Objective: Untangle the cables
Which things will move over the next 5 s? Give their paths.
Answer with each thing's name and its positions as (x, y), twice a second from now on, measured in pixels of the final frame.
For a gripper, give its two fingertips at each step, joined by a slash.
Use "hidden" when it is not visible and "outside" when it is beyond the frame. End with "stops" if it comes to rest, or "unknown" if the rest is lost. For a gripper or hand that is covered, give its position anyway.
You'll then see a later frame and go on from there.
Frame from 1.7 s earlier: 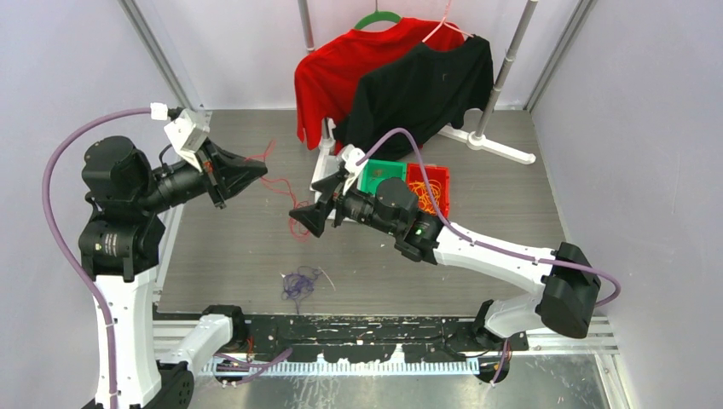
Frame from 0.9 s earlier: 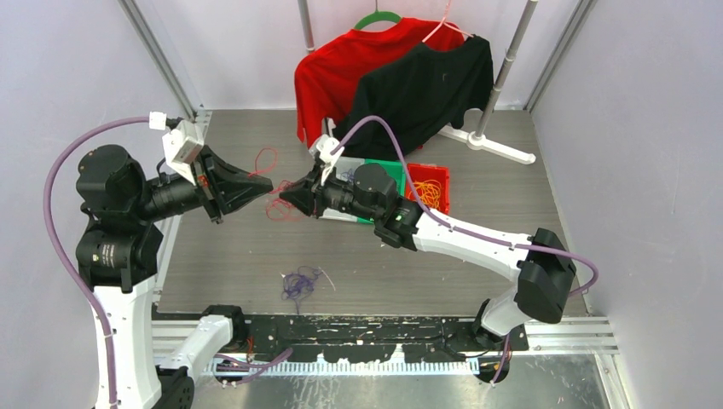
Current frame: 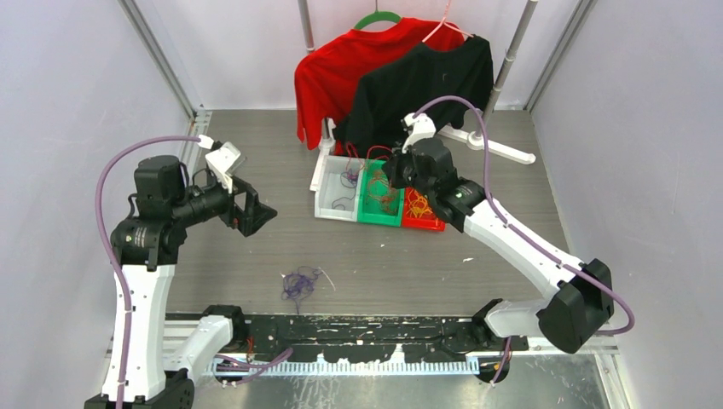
thin red cable: (374, 169) (378, 181) (381, 188) (381, 189) (381, 189) (381, 189) (381, 189) (380, 189) (380, 191) (376, 194) (375, 194)
robot's right gripper: (384, 167)/(384, 167) (392, 181)/(392, 181) (387, 189)/(394, 189) (373, 174)/(390, 174) (346, 179)/(360, 177) (356, 179)/(370, 179) (364, 173)/(368, 173) (382, 173)/(382, 173) (383, 176)/(383, 176) (365, 193)/(372, 193) (358, 174)/(367, 174)

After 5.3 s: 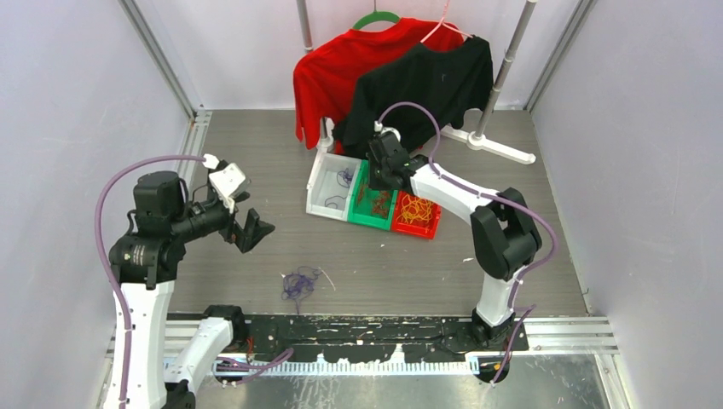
thin purple cable: (300, 281) (300, 281) (300, 281) (300, 281) (300, 281) (300, 281) (300, 281) (300, 281) (300, 281) (298, 269) (299, 241)
thin purple cable: (297, 286) (297, 286) (297, 286) (297, 286) (297, 286) (297, 286) (297, 286) (297, 286) (297, 286) (297, 282) (305, 270)
robot's left gripper: (251, 196)/(275, 224) (268, 239)/(283, 263) (287, 264)/(293, 284) (298, 256)/(301, 277) (301, 267)/(305, 283) (303, 272)/(303, 273) (299, 250)/(308, 273) (292, 268)/(299, 282) (304, 269)/(304, 270) (309, 244)/(309, 245) (298, 211)/(298, 212)
robot's right gripper: (368, 185)/(371, 185) (369, 189)/(380, 188) (370, 218)/(387, 214) (372, 221)/(388, 218) (379, 215)/(393, 213) (381, 215)/(391, 213) (382, 214)/(395, 213) (384, 214)/(396, 213) (387, 215)/(397, 214) (380, 214)/(395, 212) (326, 229)/(343, 215)

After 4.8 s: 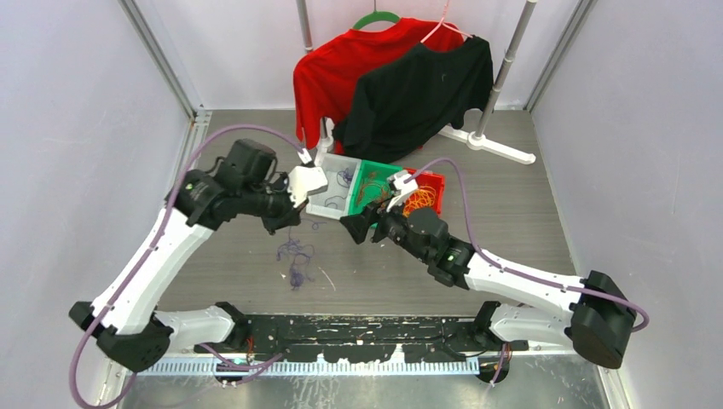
thin purple cable: (297, 249) (302, 230) (312, 218) (322, 205) (330, 191) (332, 181) (328, 197) stops
thin purple cable: (297, 272) (318, 263) stops
robot's left gripper: (300, 221)/(301, 222) (297, 207)/(297, 208) (292, 201)/(292, 202) (312, 187)/(313, 187) (328, 155)/(329, 155) (331, 154)/(332, 154) (321, 176)/(325, 181) (309, 165)/(324, 184) (290, 211)/(301, 235) (286, 219)/(297, 243) (284, 217)/(296, 242)
robot's right gripper: (341, 218)/(362, 208) (305, 242)/(318, 224) (296, 251)/(311, 232) (347, 227)/(374, 210) (378, 223)/(408, 213) (381, 226)/(410, 216) (379, 229)/(409, 218) (361, 241)/(389, 226) (335, 278)/(356, 258) (328, 264)/(333, 259) (333, 270)/(338, 265)

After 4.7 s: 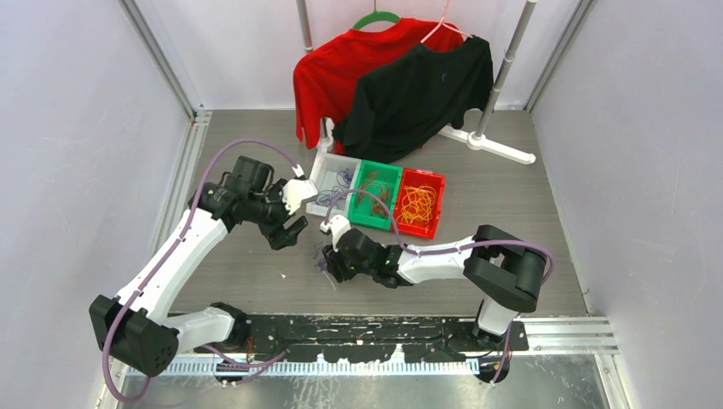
thin purple cable: (325, 260) (318, 263) (310, 265) (303, 268) (299, 272) (296, 275) (296, 264) (299, 249) (300, 237) (295, 242) (290, 247)
robot's left gripper: (284, 217)/(296, 242) (287, 219)/(298, 243) (304, 231)/(309, 253) (306, 250)/(307, 255) (303, 251)/(303, 268) (304, 249)/(304, 266) (303, 254)/(303, 254) (305, 241)/(306, 242) (307, 231)/(307, 232) stops
robot's right gripper: (329, 269)/(337, 261) (336, 267)/(336, 267) (315, 253)/(315, 253) (310, 252)/(310, 252) (311, 251)/(311, 251) (308, 257)/(308, 257) (304, 261)/(305, 259) (296, 257)/(300, 248) (293, 261)/(296, 252) (322, 259)/(329, 238) (299, 251)/(307, 237)

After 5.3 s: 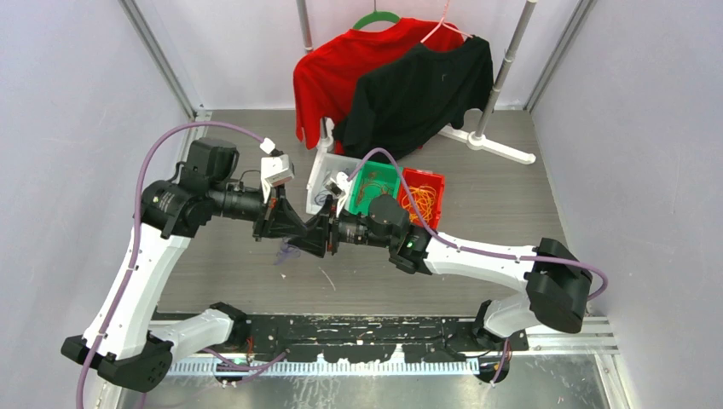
thin purple cable: (287, 251) (290, 258) (290, 263) (281, 259) (290, 258) (296, 257) (291, 254) (286, 252) (286, 240) (289, 225) (273, 197)
robot's left gripper: (308, 231)/(308, 232) (308, 231)/(308, 232) (307, 230)/(307, 231) (307, 231)/(307, 232) (305, 230)/(306, 230) (305, 229)/(305, 230) (304, 227)/(304, 228) (302, 220)/(302, 221) (298, 204)/(298, 205) (278, 165)/(279, 166) (226, 85)/(227, 86)
robot's right gripper: (288, 241)/(292, 233) (285, 234)/(291, 223) (290, 249)/(294, 236) (290, 251)/(291, 237) (290, 248)/(290, 240) (291, 248)/(291, 244) (267, 246)/(268, 244) (274, 260)/(277, 258) (287, 270)/(291, 267) (308, 284)/(316, 278) (317, 294)/(327, 284)

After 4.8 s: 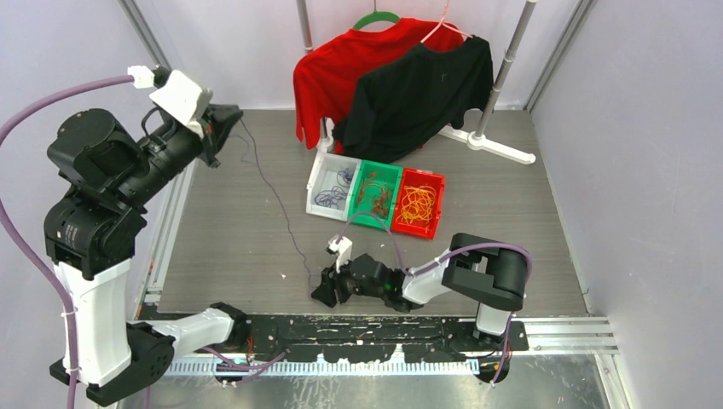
thin purple cable: (275, 200) (269, 191) (263, 183) (189, 119) (201, 141) (289, 181) (276, 181) (296, 168) (306, 149) (307, 130) (313, 126)
robot's left gripper: (240, 107)/(241, 108) (212, 59)/(214, 59) (189, 43)/(190, 44) outside (190, 51)/(191, 52) (252, 97)/(253, 98) (262, 106)/(262, 107) (280, 91)/(280, 91) (313, 64)/(314, 65) (307, 32)/(308, 33) (320, 30)/(321, 31)
robot's right gripper: (313, 293)/(322, 283) (323, 291)/(334, 280) (335, 282)/(346, 270) (364, 275)/(379, 267) (337, 264)/(355, 250) (321, 269)/(335, 254) (323, 259)/(338, 246) (344, 244)/(360, 235) (379, 236)/(396, 230) (382, 238)/(399, 233) (383, 239)/(400, 234)

